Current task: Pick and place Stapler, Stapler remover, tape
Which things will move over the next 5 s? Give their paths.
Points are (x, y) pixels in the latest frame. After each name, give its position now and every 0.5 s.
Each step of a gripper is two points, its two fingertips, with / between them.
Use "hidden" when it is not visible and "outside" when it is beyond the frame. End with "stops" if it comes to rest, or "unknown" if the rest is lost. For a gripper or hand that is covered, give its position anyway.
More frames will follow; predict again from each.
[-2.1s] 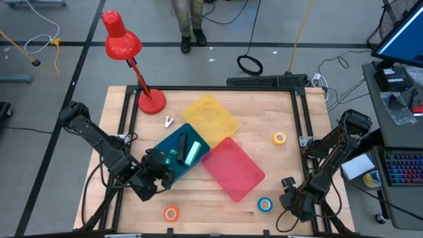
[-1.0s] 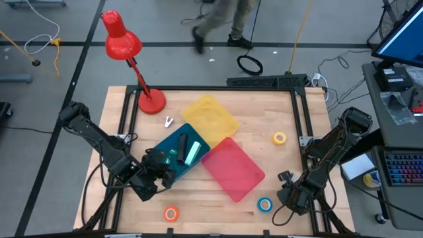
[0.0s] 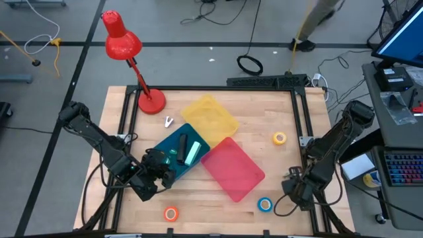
small yellow staple remover: hidden hidden (291, 196) (290, 195) (280, 189) (253, 168) (225, 147) (208, 143) (207, 141) (206, 142) (205, 146)
robot's left gripper: (171, 166)/(177, 171) (171, 166)/(177, 171) (170, 166)/(177, 171) (170, 165)/(177, 170) (170, 165)/(177, 171) (172, 161)/(179, 166) (190, 153)/(196, 159) (200, 147)/(205, 155) (207, 145)/(211, 153) stops
robot's right gripper: (298, 199)/(295, 191) (294, 198)/(292, 190) (293, 199)/(292, 192) (292, 198)/(291, 195) (282, 204)/(281, 202) (251, 168)/(250, 166) (222, 149)/(221, 146) (205, 146)/(204, 143) (204, 144)/(204, 141) (205, 145)/(204, 142) (202, 149)/(201, 146)

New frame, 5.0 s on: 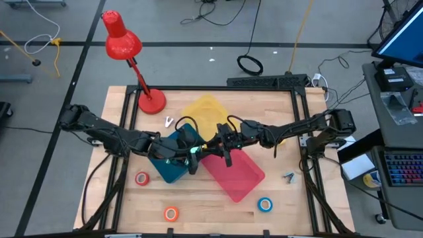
small yellow staple remover: (205, 146) (204, 143) (203, 143) (203, 143) (204, 144) (204, 145) (202, 148) (183, 158) (176, 162) (175, 164) (174, 165)
robot's left gripper: (209, 143)/(212, 152) (208, 148)/(211, 158) (207, 147)/(211, 157) (208, 144)/(212, 154) (209, 148)/(211, 152) (209, 149)/(210, 152) (208, 150)/(209, 153) (187, 163)/(188, 165) (170, 169)/(172, 170) (169, 168)/(173, 169) (171, 165)/(175, 166)
robot's right gripper: (202, 149)/(201, 146) (201, 146)/(201, 144) (201, 144)/(201, 142) (202, 146)/(201, 144) (202, 148)/(201, 145) (202, 148)/(201, 146) (202, 150)/(201, 144) (202, 140)/(201, 134) (202, 143)/(201, 136) (202, 143)/(201, 137) (212, 148)/(210, 142)

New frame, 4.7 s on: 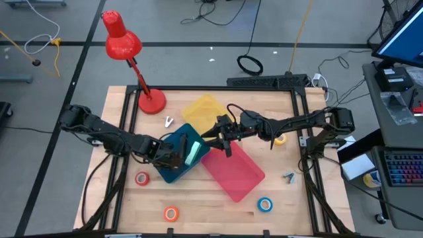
yellow tape roll: (280, 138) hidden hidden hidden (280, 138) (280, 138) (280, 138) (280, 138) (280, 138) (268, 137) (253, 136)
robot's left gripper: (169, 167)/(173, 168) (174, 158)/(178, 160) (184, 143)/(186, 145) (185, 137)/(188, 139) (186, 135)/(188, 138) (186, 134)/(188, 137) (187, 130)/(190, 133) (188, 131)/(190, 134) (188, 131)/(190, 134) (188, 131)/(190, 134) (197, 134)/(198, 138)
robot's right gripper: (202, 143)/(201, 136) (227, 143)/(227, 137) (273, 144)/(276, 138) (292, 158)/(293, 151) (290, 165)/(290, 158) (288, 162)/(288, 155) (276, 149)/(280, 144) (273, 139)/(279, 136) (272, 142)/(278, 140) (273, 144)/(276, 143) (250, 139)/(250, 138)

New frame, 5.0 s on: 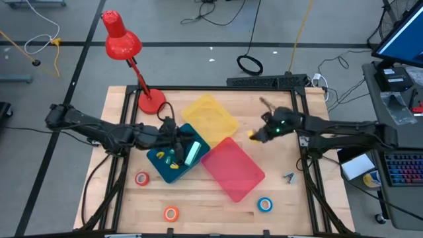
yellow tape roll: (253, 136) (247, 139) (244, 153) (234, 159) (230, 156) (227, 154) (224, 155) (221, 157) (217, 158) stops
robot's left gripper: (197, 134)/(198, 138) (207, 138)/(208, 142) (206, 144)/(207, 148) (184, 167)/(185, 171) (157, 179)/(158, 182) (138, 181)/(142, 183) (138, 181)/(142, 184) (141, 180)/(144, 183) (141, 180)/(144, 183) stops
robot's right gripper: (250, 139)/(250, 138) (246, 142)/(246, 141) (244, 158)/(244, 157) (232, 165)/(232, 164) (227, 162)/(228, 160) (225, 158)/(226, 157) (220, 162)/(222, 158) (210, 163)/(212, 157) (211, 159)/(211, 152) stops

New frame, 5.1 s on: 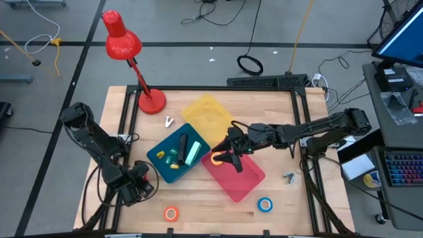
red tape roll: (142, 178) (147, 181) (173, 184) (205, 169) (223, 167) hidden hidden hidden (233, 175) stops
robot's left gripper: (141, 179)/(146, 184) (147, 190)/(147, 191) (177, 191)/(177, 193) (209, 174)/(209, 175) (234, 169)/(234, 171) (230, 168)/(231, 169) (232, 171)/(233, 172) (230, 173)/(236, 177) (223, 189)/(228, 194) (184, 215)/(190, 218) (166, 219)/(171, 221)
robot's right gripper: (213, 158)/(212, 151) (213, 158)/(213, 151) (216, 157)/(215, 149) (247, 147)/(245, 139) (271, 147)/(269, 139) (277, 147)/(274, 140) stops

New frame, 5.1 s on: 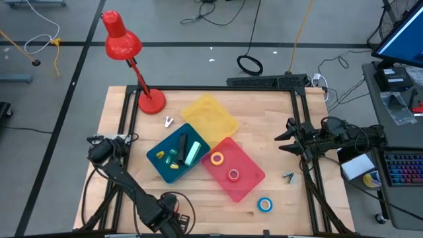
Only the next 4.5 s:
orange tape roll: (171, 214) (171, 214) hidden (226, 171) hidden hidden hidden hidden hidden (229, 155)
robot's left gripper: (165, 219)/(171, 221) (160, 214)/(169, 217) (162, 216)/(170, 217) (206, 192)/(207, 193) (233, 145)/(234, 146) (230, 149)/(231, 150) (230, 151)/(231, 152) (228, 150)/(230, 151) (227, 152)/(229, 154) (226, 148)/(231, 152)

